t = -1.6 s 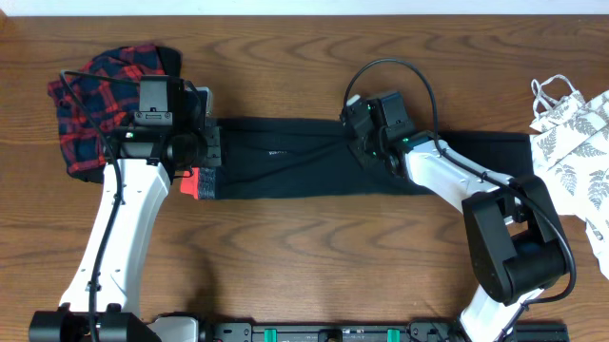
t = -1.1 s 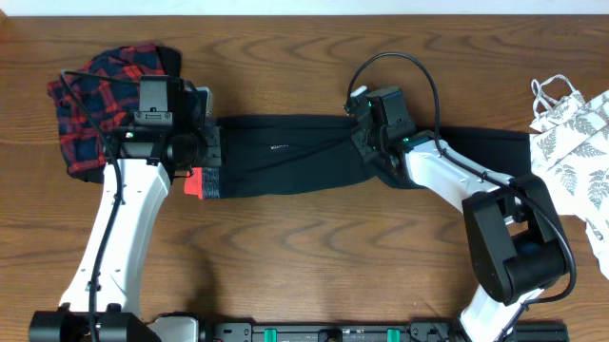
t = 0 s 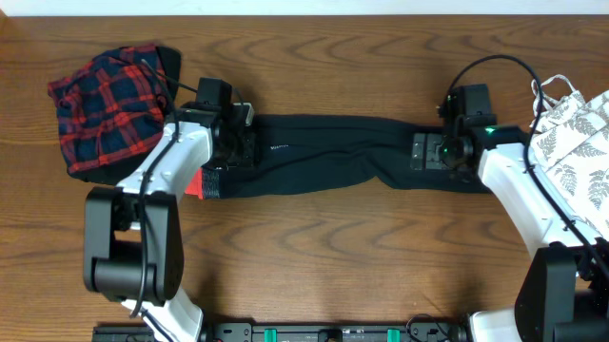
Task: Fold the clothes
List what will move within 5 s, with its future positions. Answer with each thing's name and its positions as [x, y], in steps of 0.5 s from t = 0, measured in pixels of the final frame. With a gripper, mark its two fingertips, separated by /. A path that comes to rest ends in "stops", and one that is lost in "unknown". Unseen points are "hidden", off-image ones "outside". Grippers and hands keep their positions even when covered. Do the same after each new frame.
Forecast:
robot's left gripper: [241, 158]/[259, 158] [231, 155]/[249, 156] [224, 159]/[242, 159] [215, 160]/[233, 160] [218, 154]/[236, 153] [237, 139]/[258, 141] [249, 142]/[270, 146] [249, 142]/[270, 146] [248, 145]/[269, 149] stops
robot's right gripper: [415, 155]/[461, 158] [429, 165]/[472, 174] [441, 173]/[483, 183] [448, 174]/[490, 185] [444, 154]/[485, 163] [466, 144]/[509, 159] [493, 188]/[526, 217] [498, 179]/[527, 205] [510, 163]/[529, 186] [510, 170]/[523, 188] [499, 183]/[499, 183]

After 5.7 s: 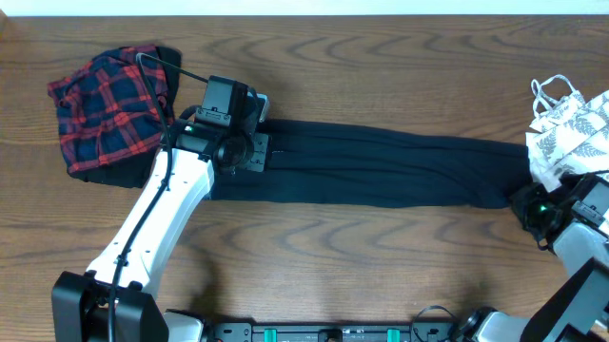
robot's right gripper: [516, 196]/[516, 196] [527, 189]/[527, 189] [523, 191]/[528, 196] [532, 200]/[544, 212] [562, 210]/[562, 210] [557, 211]/[557, 211] [573, 183]/[573, 183] [572, 150]/[572, 150] [541, 170]/[553, 175] [535, 182]/[543, 185] [524, 180]/[547, 190]

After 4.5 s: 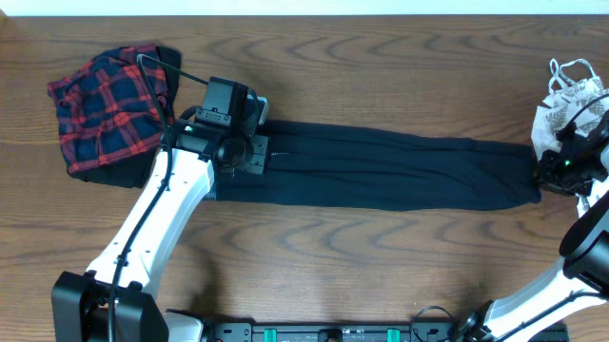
black leggings with red and grey waistband: [354, 168] [354, 168] [354, 168] [354, 168] [356, 169] [358, 170] [378, 174] [414, 175] [422, 177] [410, 176] [397, 174]
robot's right gripper: [535, 182]/[543, 185] [524, 180]/[547, 190] [523, 178]/[542, 188] [516, 172]/[532, 182] [505, 168]/[512, 174] [499, 170]/[499, 170] [552, 178]/[552, 178] [590, 177]/[590, 177] [605, 171]/[605, 171] [563, 154]/[563, 154] [516, 148]/[516, 148]

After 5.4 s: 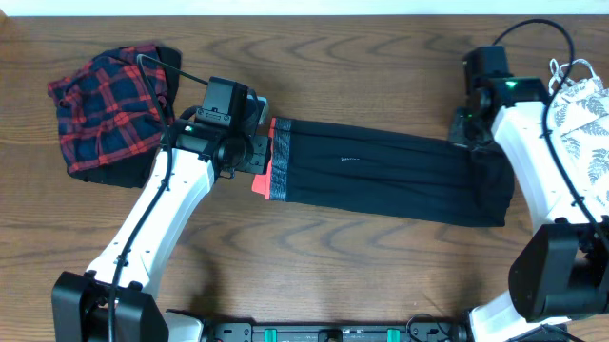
black leggings with red and grey waistband: [384, 173] [377, 172] [374, 172] [372, 172] stops
robot's left gripper: [247, 151]/[268, 155] [247, 151]/[268, 155] [247, 151]/[268, 155] [247, 151]/[268, 155] [247, 151]/[268, 155] [247, 151]/[268, 155] [247, 151]/[268, 155] [247, 151]/[268, 155] [242, 151]/[280, 157] [240, 160]/[269, 155] [262, 165]/[288, 161]
robot's right gripper: [473, 143]/[473, 143] [443, 144]/[443, 144] [424, 152]/[424, 152] [410, 149]/[410, 149] [389, 158]/[389, 158] [368, 162]/[385, 161] [382, 158]/[382, 158] [381, 185]/[385, 185] [384, 154]/[399, 155] [443, 159]/[460, 164] [438, 179]/[455, 183]

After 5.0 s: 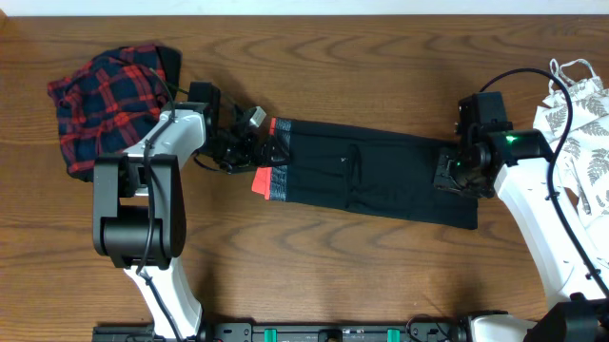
black leggings with red and grey waistband: [367, 172] [367, 172] [388, 177] [388, 177] [384, 176] [365, 170] [336, 162] [311, 156] stops
robot's left gripper: [262, 165]/[288, 161] [260, 166]/[286, 162] [285, 181]/[299, 178] [287, 182]/[293, 181] [288, 180]/[289, 180] [267, 170]/[268, 170] [233, 144]/[233, 144] [218, 151]/[219, 150] [202, 166]/[222, 157] [181, 154]/[208, 147] [198, 165]/[221, 156]
robot's right gripper: [438, 179]/[455, 183] [438, 178]/[454, 182] [438, 178]/[454, 182] [438, 178]/[453, 182] [438, 178]/[453, 182] [438, 178]/[453, 182] [438, 178]/[453, 182] [438, 178]/[453, 182] [386, 147]/[388, 147] [366, 158]/[366, 158] [363, 165]/[363, 165]

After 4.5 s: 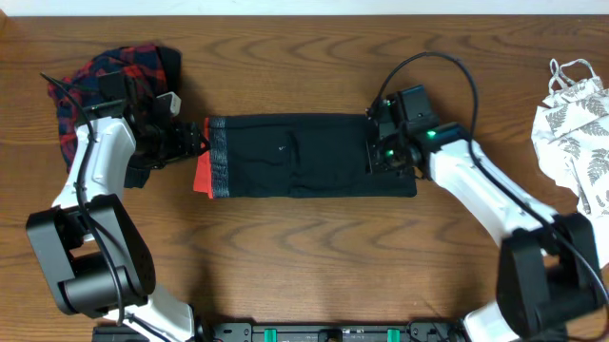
black leggings with red and grey waistband: [308, 156] [312, 156] [316, 156] [319, 156] [310, 155] [291, 150] [285, 148] [285, 148] [284, 150] [292, 153] [314, 154]
robot's left gripper: [181, 154]/[208, 147] [198, 165]/[221, 156] [218, 171]/[231, 163] [234, 173]/[234, 173] [217, 162]/[218, 162] [198, 146]/[199, 145] [194, 148]/[195, 147] [202, 146]/[204, 145] [193, 149]/[197, 148] [180, 155]/[211, 146] [183, 162]/[214, 152]
robot's right gripper: [366, 158]/[366, 158] [363, 165]/[363, 165] [363, 167]/[363, 167] [364, 169]/[364, 169] [363, 170]/[366, 169] [378, 158]/[382, 158] [390, 145]/[392, 145] [361, 142]/[363, 141] [345, 146]/[346, 145] [361, 155]/[361, 155] [392, 157]/[392, 157]

